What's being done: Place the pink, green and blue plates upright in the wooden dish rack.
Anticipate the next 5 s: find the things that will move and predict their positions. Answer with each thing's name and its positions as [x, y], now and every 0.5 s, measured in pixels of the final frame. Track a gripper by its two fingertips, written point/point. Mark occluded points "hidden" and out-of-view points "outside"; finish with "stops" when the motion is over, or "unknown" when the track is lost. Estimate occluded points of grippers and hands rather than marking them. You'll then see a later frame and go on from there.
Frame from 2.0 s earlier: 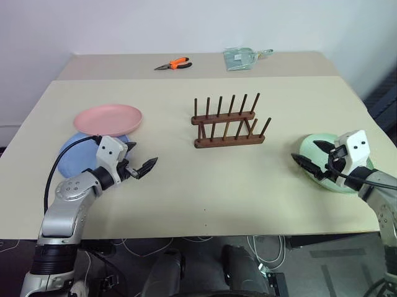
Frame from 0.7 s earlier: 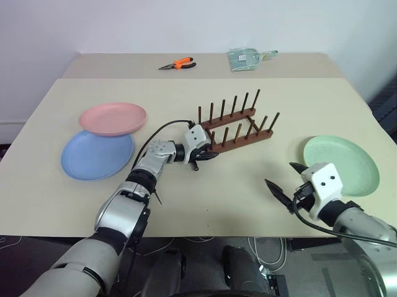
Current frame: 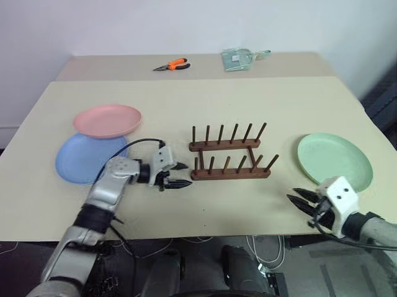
wooden dish rack: [231, 155] [236, 146] [235, 132] [237, 132] [239, 132] [239, 132] [238, 132] stops
pink plate: [107, 121] [115, 119] [109, 121] [113, 112] [116, 104] [158, 89] [226, 77] [251, 54] [282, 71] [277, 106] [275, 109]
blue plate: [92, 157] [99, 153] [94, 155] [97, 154] [99, 152] [98, 152] [95, 152] stops
left gripper: [189, 166]/[192, 183] [205, 166]/[208, 170] [183, 150]/[190, 155] [148, 139]/[153, 143] [113, 128]/[117, 131] [128, 101]/[131, 105] [186, 77]/[188, 80] [154, 56]/[173, 46] [181, 146]/[194, 161] [187, 156]/[198, 173] [196, 161]/[206, 179]
right gripper: [292, 189]/[287, 194] [260, 169]/[257, 171] [257, 163]/[252, 163] [254, 156]/[244, 164] [252, 148]/[236, 166] [246, 132]/[234, 149] [227, 109]/[230, 114] [245, 95]/[244, 100] [278, 90]/[283, 88] [278, 101]/[287, 98] [314, 152]/[300, 162]

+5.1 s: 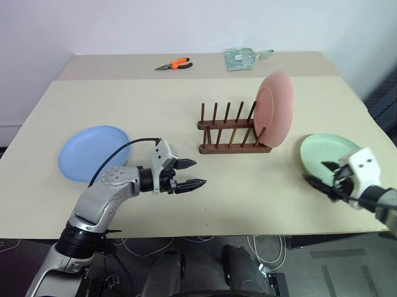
green plate: [337, 163] [344, 159] [314, 135] [274, 109] [244, 92] [244, 100] [245, 108] [242, 109] stops
blue plate: [94, 153] [94, 153] [94, 154] [93, 154] [92, 154] [93, 153] [94, 152] [121, 124] [163, 84] [182, 81] [201, 78]
left gripper: [197, 162]/[207, 181] [207, 166]/[216, 186] [202, 162]/[212, 181] [196, 158]/[207, 176] [192, 154]/[203, 172] [141, 155]/[148, 168] [90, 156]/[92, 164] [97, 123]/[99, 129] [124, 82]/[126, 86] [132, 104]/[140, 110] [141, 125]/[154, 134]
right gripper: [321, 162]/[303, 175] [319, 163]/[316, 169] [294, 131]/[294, 134] [266, 97]/[268, 98] [244, 74]/[248, 74] [222, 84]/[218, 102] [199, 95]/[187, 130] [184, 101]/[175, 138] [174, 102]/[172, 136] [186, 91]/[187, 112] [199, 80]/[201, 88]

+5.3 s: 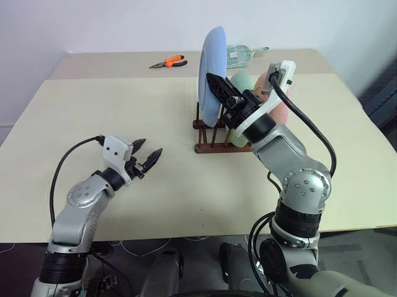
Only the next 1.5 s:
blue plate: [212, 77] [211, 98] [212, 110] [212, 110]
left gripper: [146, 139]/[163, 148] [152, 143]/[167, 152] [152, 145]/[168, 154] [139, 145]/[155, 154]
right gripper: [206, 74]/[210, 74] [215, 74]/[213, 79] [275, 49]/[246, 69] [323, 133]/[300, 147]

